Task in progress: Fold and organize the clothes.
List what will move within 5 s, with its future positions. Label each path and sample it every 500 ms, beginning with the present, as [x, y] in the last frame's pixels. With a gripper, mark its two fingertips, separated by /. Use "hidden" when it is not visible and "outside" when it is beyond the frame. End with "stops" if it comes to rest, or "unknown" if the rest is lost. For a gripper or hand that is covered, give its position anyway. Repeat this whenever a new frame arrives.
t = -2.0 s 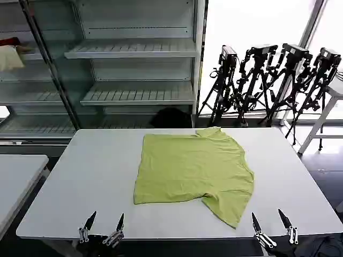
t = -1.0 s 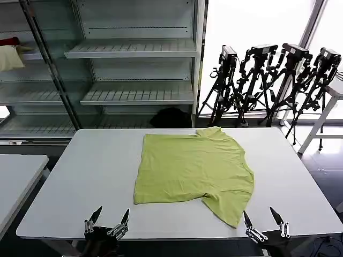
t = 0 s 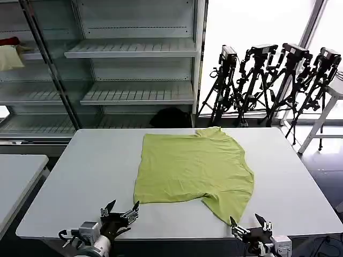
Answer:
lime green T-shirt: [196, 171] [196, 171] [196, 171] [197, 171] [197, 167] [196, 160] [197, 156] stops
robot's left gripper: [119, 200]/[139, 201] [127, 199]/[146, 200] [140, 200]/[140, 200] [142, 199]/[142, 199] [141, 183]/[141, 183] [149, 162]/[149, 162] [151, 151]/[151, 151] [149, 152]/[150, 152] [140, 154]/[157, 153] [136, 158]/[153, 158] [135, 166]/[152, 166]
robot's right gripper: [231, 215]/[252, 212] [227, 216]/[248, 213] [233, 215]/[234, 215] [234, 214]/[234, 214] [236, 194]/[236, 194] [234, 162]/[234, 162] [237, 150]/[237, 150] [231, 146]/[231, 146] [222, 151]/[238, 143] [225, 155]/[241, 148] [237, 168]/[254, 166]

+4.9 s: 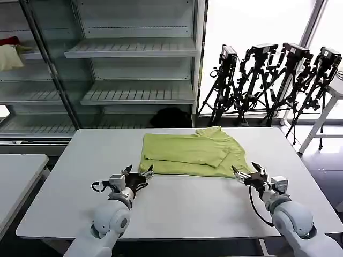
lime green T-shirt: [197, 155] [197, 155] [197, 155] [197, 155] [195, 156] [192, 160] [183, 175] [175, 188] [172, 196] stops
robot's left gripper: [135, 165]/[152, 165] [135, 166]/[151, 165] [135, 167]/[149, 166] [144, 168]/[144, 168] [145, 169]/[145, 169] [142, 172]/[142, 172] [126, 189]/[126, 189] [109, 208]/[110, 208] [91, 224]/[115, 223] [85, 227]/[110, 227] [86, 196]/[112, 197]
robot's right gripper: [235, 166]/[252, 163] [242, 171]/[259, 170] [243, 170]/[256, 170] [247, 173]/[249, 173] [250, 172]/[250, 172] [247, 172]/[247, 172] [242, 189]/[242, 189] [241, 216]/[241, 216] [240, 225]/[240, 225] [231, 231]/[251, 224] [239, 199]/[261, 194]

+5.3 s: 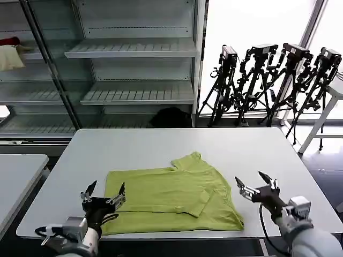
lime green T-shirt: [170, 199] [170, 199] [170, 199] [170, 199] [170, 199] [171, 198] [171, 196] [171, 194] [171, 197] [171, 202] [172, 207]
robot's left gripper: [101, 180]/[124, 182] [112, 172]/[131, 174] [108, 167]/[125, 168] [106, 168]/[123, 169] [108, 170]/[118, 170] [115, 173]/[115, 173] [118, 171]/[118, 171] [118, 167]/[118, 167] [118, 172]/[118, 172] [113, 181]/[113, 181] [114, 193]/[114, 193]
robot's right gripper: [235, 173]/[255, 168] [216, 152]/[232, 147] [197, 152]/[212, 146] [189, 155]/[202, 149] [186, 158]/[199, 151] [192, 157]/[192, 157] [195, 159]/[195, 159] [199, 152]/[199, 152] [207, 159]/[207, 159] [211, 172]/[211, 172] [213, 187]/[213, 187]

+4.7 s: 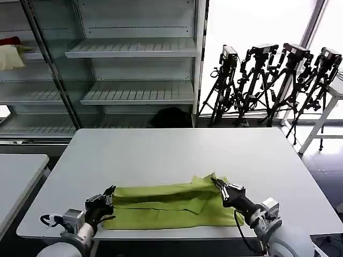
lime green T-shirt: [171, 205] [173, 209] [173, 209] [174, 209] [174, 209] [174, 209] [174, 209] [174, 209] [147, 204] [120, 200] [111, 198]
robot's left gripper: [115, 187]/[115, 187] [114, 195]/[114, 195] [114, 199]/[115, 199] [101, 198]/[122, 203] [93, 201]/[115, 206] [98, 203]/[120, 201] [101, 203]/[121, 200] [115, 205]/[115, 205] [114, 199]/[114, 199] [70, 191]/[70, 191] [75, 173]/[75, 173]
robot's right gripper: [212, 178]/[212, 178] [212, 192]/[212, 192] [209, 202]/[218, 197] [216, 197]/[235, 192] [233, 189]/[254, 186] [241, 186]/[263, 182] [244, 184]/[267, 180] [248, 179]/[270, 174] [247, 175]/[270, 170] [245, 172]/[267, 167] [244, 172]/[266, 166]

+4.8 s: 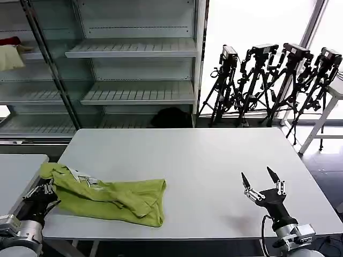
lime green T-shirt: [105, 197] [121, 199] [131, 201] [133, 202] [134, 202] [134, 202] [134, 202] [134, 202] [135, 202] [134, 202] [96, 193]
robot's left gripper: [52, 173]/[52, 173] [115, 181]/[115, 181] [151, 188]/[151, 188] [146, 184]/[165, 189] [149, 182]/[169, 189] [109, 183]/[130, 186] [94, 192]/[113, 191] [99, 195]/[117, 193] [112, 195]/[113, 195] [114, 194]/[114, 194] [85, 184]/[85, 184]

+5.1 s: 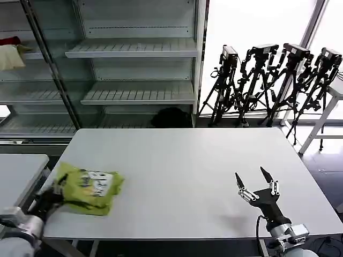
lime green T-shirt: [86, 191] [57, 175] [94, 178] [123, 183] [132, 188] [135, 190] [135, 190] [135, 190] [135, 189] [139, 188] [166, 182]
robot's left gripper: [69, 177]/[69, 177] [52, 153]/[52, 153] [114, 170]/[114, 171] [132, 167]/[150, 176] [143, 150]/[164, 158] [118, 154]/[140, 161] [108, 167]/[130, 172] [105, 170]/[127, 175] [106, 172]/[128, 177] stops
robot's right gripper: [237, 172]/[258, 166] [238, 172]/[260, 166] [239, 175]/[261, 169] [239, 174]/[261, 168] [237, 173]/[258, 167] [212, 174]/[231, 168] [170, 183]/[187, 178] [157, 182]/[169, 179] [164, 177]/[164, 177] [166, 175]/[166, 175] [191, 168]/[191, 168]

